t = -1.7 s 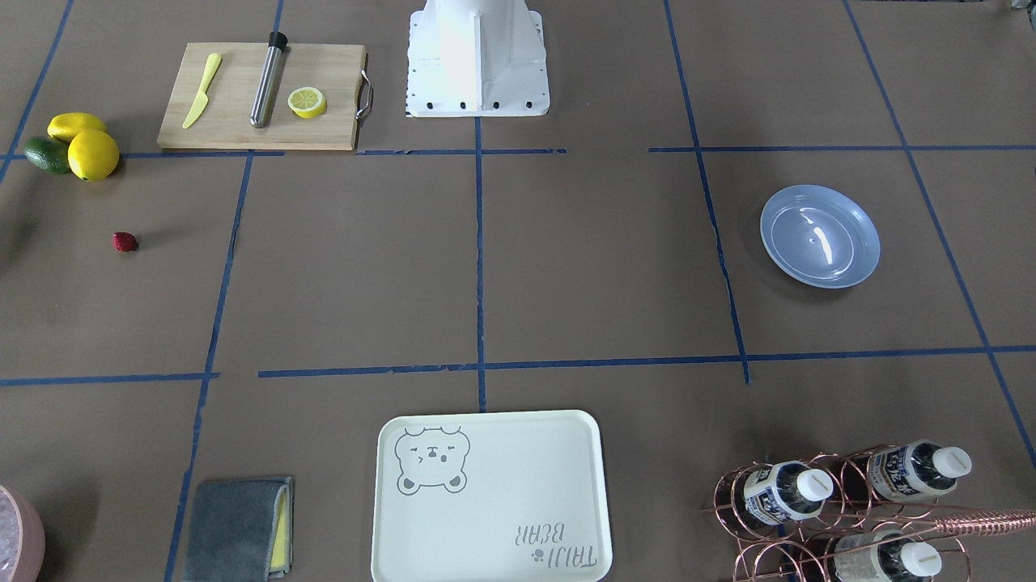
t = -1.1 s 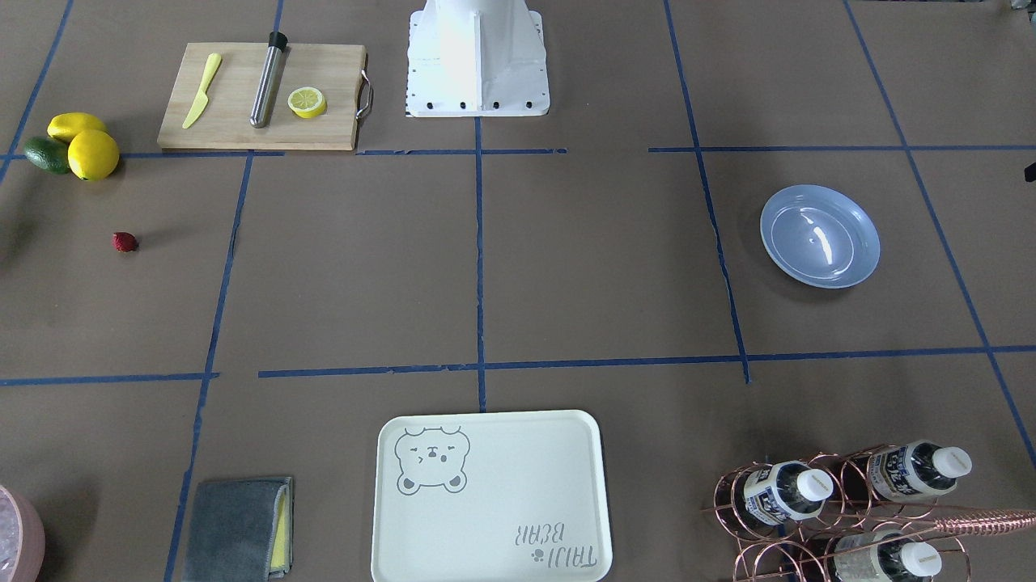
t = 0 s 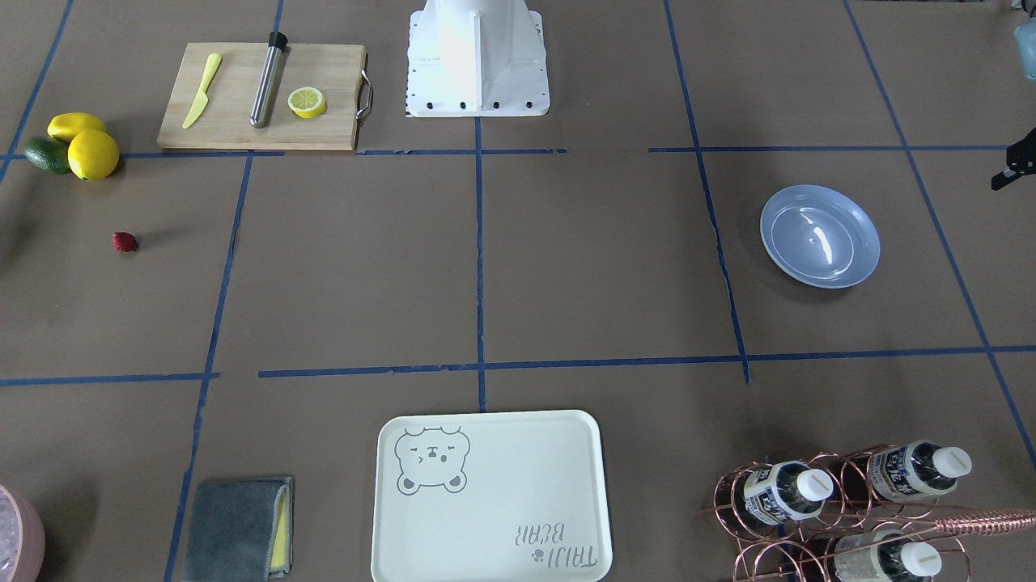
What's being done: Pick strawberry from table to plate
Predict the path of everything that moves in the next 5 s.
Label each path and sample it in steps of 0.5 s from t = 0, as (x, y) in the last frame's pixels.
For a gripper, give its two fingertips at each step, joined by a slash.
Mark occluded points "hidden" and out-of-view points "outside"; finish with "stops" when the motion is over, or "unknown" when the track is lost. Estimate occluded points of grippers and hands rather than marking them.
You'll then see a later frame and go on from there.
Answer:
blue plate: (819, 236) (819, 236) (819, 236) (819, 236) (819, 236) (806, 237) (704, 234) (585, 230) (476, 227) stops
robot's left gripper: outside/(994, 187) (1003, 232)/(951, 212) (974, 246)/(923, 229) (928, 251)/(880, 233) (896, 253)/(853, 235) (863, 252)/(855, 249) (770, 246)/(768, 245) (581, 221)/(578, 221) (533, 226)/(530, 226) (533, 224)/(520, 222) (539, 210)/(499, 201)
robot's right gripper: outside outside outside outside outside outside outside outside outside outside (85, 229)/(31, 237)

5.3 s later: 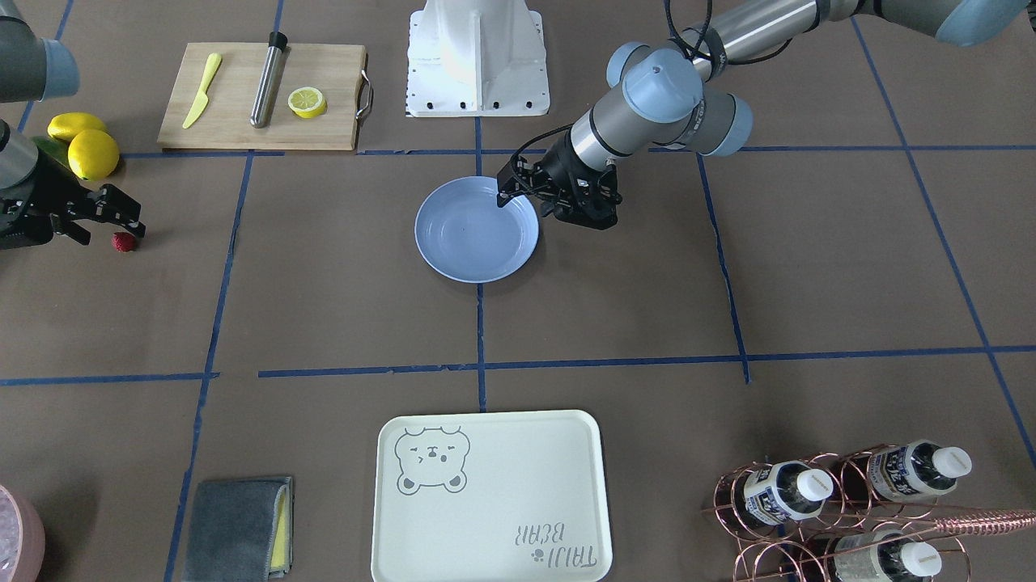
red strawberry: (125, 243) (125, 243) (148, 241) (198, 237) (285, 232) (392, 225) (476, 221) (476, 225) stops
robot's left gripper: (539, 212)/(499, 202) (540, 213)/(500, 204) (539, 213)/(500, 204) (546, 201)/(506, 188) (613, 203)/(573, 188) (689, 205)/(649, 189) (698, 206)/(656, 189) (696, 207)/(655, 190) (697, 208)/(656, 190) (762, 218)/(718, 199) (935, 242)/(875, 218)
robot's right gripper: (143, 235)/(92, 241) (155, 243)/(105, 247) (144, 247)/(123, 248) (188, 242)/(170, 243) (337, 233)/(320, 233) (458, 215)/(442, 213) (489, 236)/(473, 232) (487, 239)/(470, 235) (493, 233)/(455, 223) (386, 212)/(337, 202) (147, 212)/(88, 213)

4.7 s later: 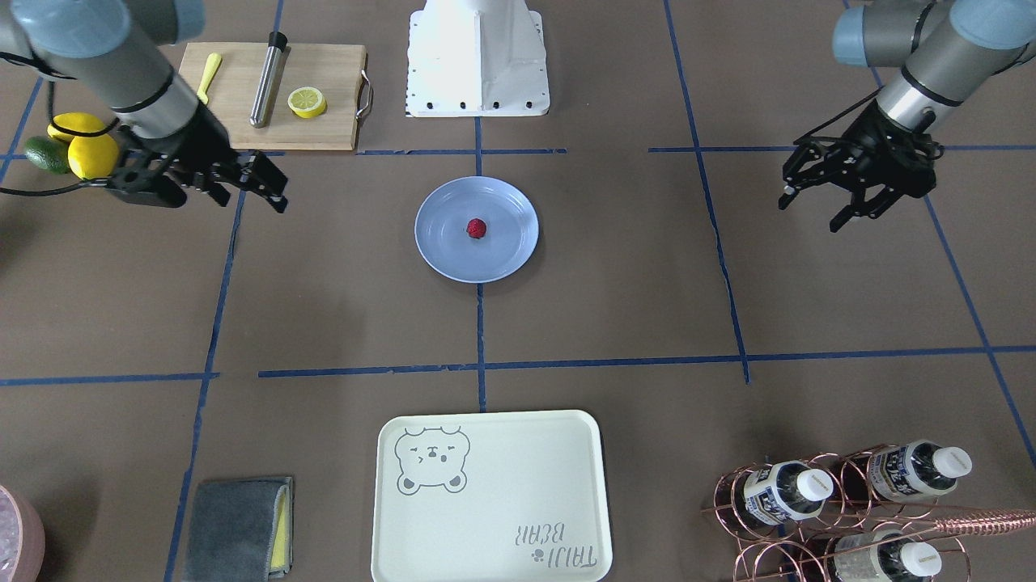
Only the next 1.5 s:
robot's left gripper: (826, 228)/(779, 208) (1019, 244)/(952, 221) outside/(1034, 196) outside/(1025, 185)
robot's right gripper: (287, 211)/(235, 205) (44, 214)/outside outside outside

